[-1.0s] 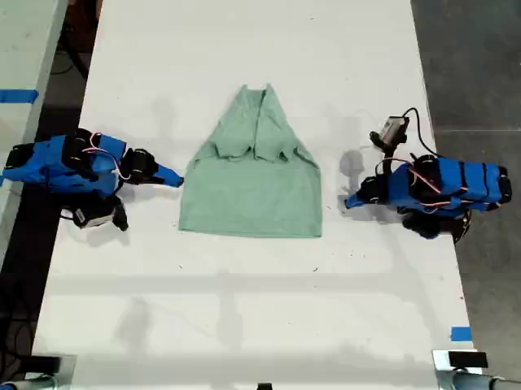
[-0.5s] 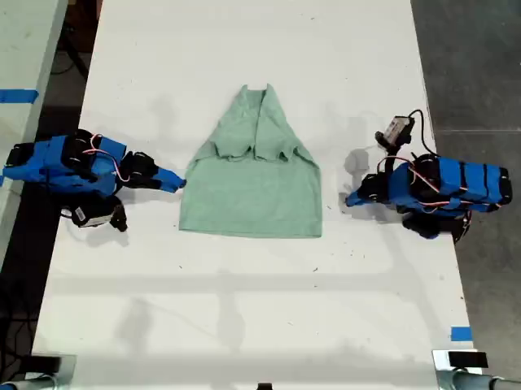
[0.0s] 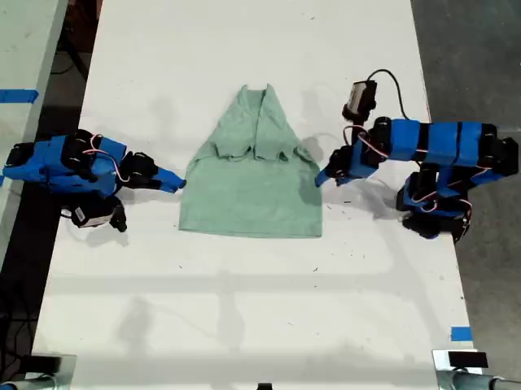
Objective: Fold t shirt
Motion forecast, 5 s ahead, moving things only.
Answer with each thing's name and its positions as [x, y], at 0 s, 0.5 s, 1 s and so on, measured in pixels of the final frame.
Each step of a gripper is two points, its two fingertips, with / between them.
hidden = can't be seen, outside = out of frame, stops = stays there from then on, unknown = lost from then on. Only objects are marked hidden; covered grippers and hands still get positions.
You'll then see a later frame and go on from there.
right gripper: [317, 186]/[338, 184] [313, 197]/[329, 194] [321, 189]/[324, 190] [265, 197]/[268, 198] [250, 190]/[254, 194] [331, 180]/[334, 185] [341, 200]/[344, 205] stops

